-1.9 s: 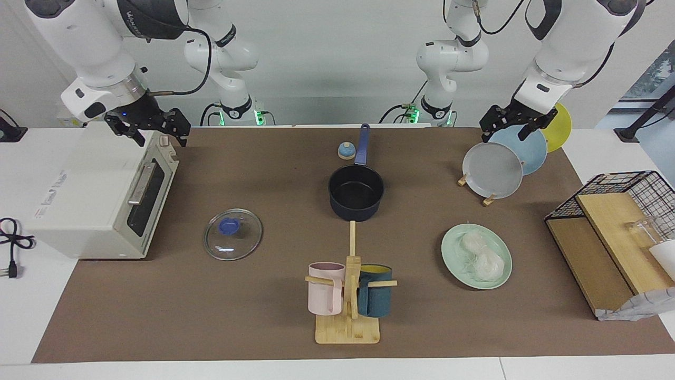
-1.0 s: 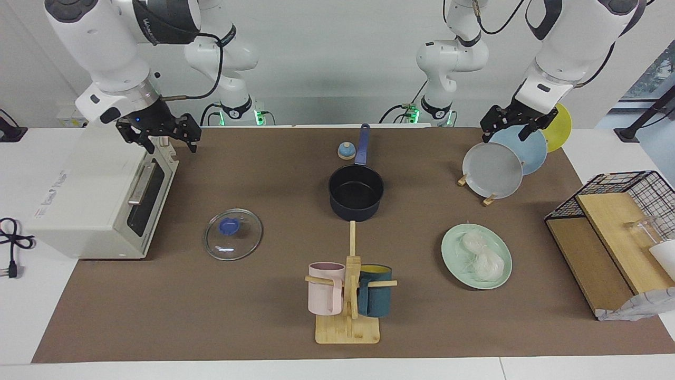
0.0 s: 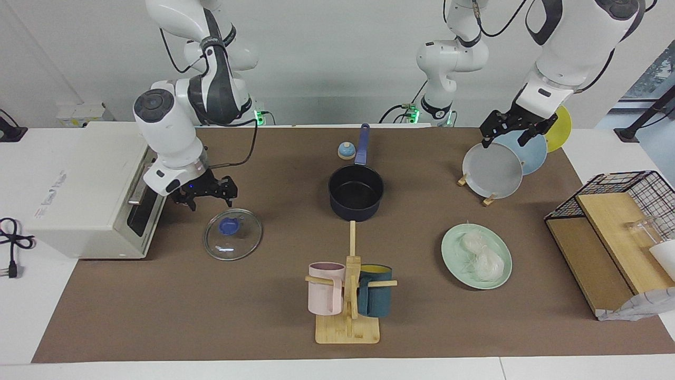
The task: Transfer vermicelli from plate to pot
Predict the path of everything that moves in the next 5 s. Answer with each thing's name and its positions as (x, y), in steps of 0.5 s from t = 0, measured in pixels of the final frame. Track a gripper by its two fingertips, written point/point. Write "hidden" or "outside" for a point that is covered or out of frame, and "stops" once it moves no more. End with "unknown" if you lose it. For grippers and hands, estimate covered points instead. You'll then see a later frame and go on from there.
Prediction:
white vermicelli bundle: (481, 257) (481, 257) (480, 254) (474, 245) (469, 235) (404, 197) (365, 180) (359, 182) (358, 190) (360, 196) (361, 195)
glass lid with blue knob: (233, 234) (233, 234) (233, 234) (233, 234) (233, 234) (232, 233) (226, 222) (222, 212) (221, 206) (224, 204) (227, 203)
robot's left gripper: (486, 169)/(518, 166) (482, 232)/(511, 227) (476, 260)/(502, 253) (476, 261)/(492, 258) (471, 254)/(480, 253) (405, 192)/(414, 191) (357, 172)/(366, 171) (352, 180)/(360, 178) (350, 192)/(358, 191) (353, 198)/(361, 197) (372, 197)/(397, 193)
robot's right gripper: (205, 217)/(237, 213) (213, 229)/(243, 223) (215, 230)/(244, 223) (218, 230)/(243, 223) (220, 230)/(241, 224) (220, 230)/(240, 224) (213, 219)/(234, 213) (207, 204)/(230, 198) (208, 201)/(230, 194) stops

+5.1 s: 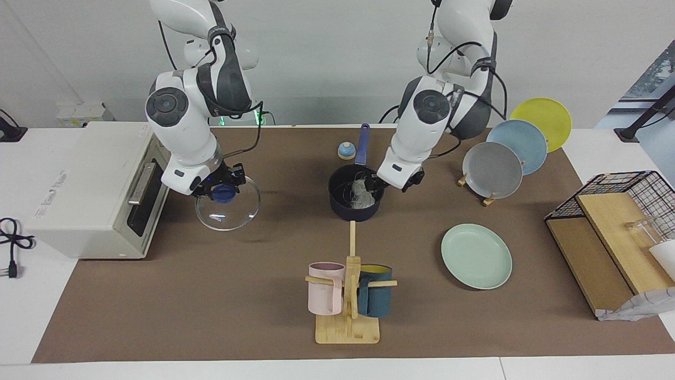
glass lid with blue knob: (228, 203) (268, 189) (333, 179) (351, 183) (356, 185) stops
robot's left gripper: (384, 193)/(414, 188) (450, 164)/(479, 157) (492, 156)/(524, 151) (494, 155)/(527, 151) (491, 154)/(525, 150) (489, 152)/(523, 149) (485, 150)/(520, 147) stops
robot's right gripper: (215, 196)/(238, 190) (261, 178)/(284, 175) (321, 169)/(343, 168) (338, 172)/(360, 172) (345, 174)/(365, 173) (348, 177)/(368, 176) (346, 178)/(366, 178) (346, 179)/(366, 178) (340, 178)/(370, 177) (284, 171)/(318, 171) (195, 142)/(233, 143)

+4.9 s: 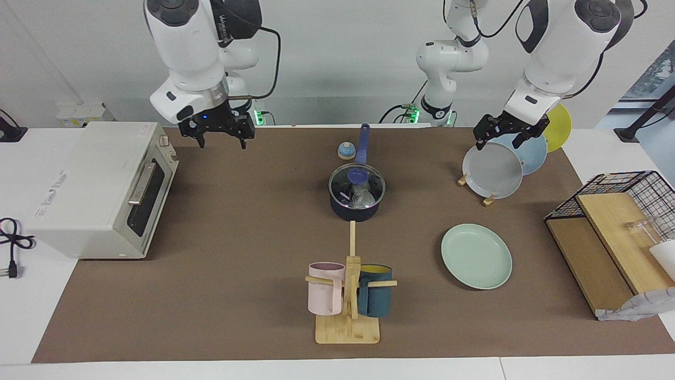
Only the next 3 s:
robot's right gripper: (216, 149)/(254, 150) (176, 139)/(214, 140) (156, 142)/(194, 143) (148, 144)/(185, 144) (141, 143)/(179, 144) stops

